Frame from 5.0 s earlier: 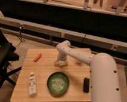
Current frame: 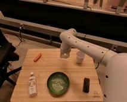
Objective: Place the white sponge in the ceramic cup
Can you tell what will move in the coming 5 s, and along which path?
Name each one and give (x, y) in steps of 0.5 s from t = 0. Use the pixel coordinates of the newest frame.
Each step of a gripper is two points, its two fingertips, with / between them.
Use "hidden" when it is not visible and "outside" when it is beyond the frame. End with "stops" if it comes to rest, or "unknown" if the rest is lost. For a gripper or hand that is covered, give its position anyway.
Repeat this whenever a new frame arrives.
white sponge: (64, 56) (66, 56) (67, 56) (69, 56) (70, 56) (71, 56) (73, 56) (74, 56) (75, 56) (77, 56) (78, 56)
robot's right gripper: (65, 58)/(64, 58) (66, 58)/(65, 58) (67, 58)/(66, 57) (68, 58)/(67, 57) (70, 58)/(68, 58) (71, 58)/(70, 58) (72, 58)/(70, 58) (73, 58)/(71, 58) (74, 58)/(73, 57) (77, 58)/(75, 57) (77, 58)/(76, 58)

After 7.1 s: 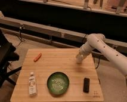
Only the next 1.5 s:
robot's right gripper: (80, 59)/(78, 58) (81, 60)/(77, 58) (83, 60)/(76, 57) (85, 59)/(73, 54)

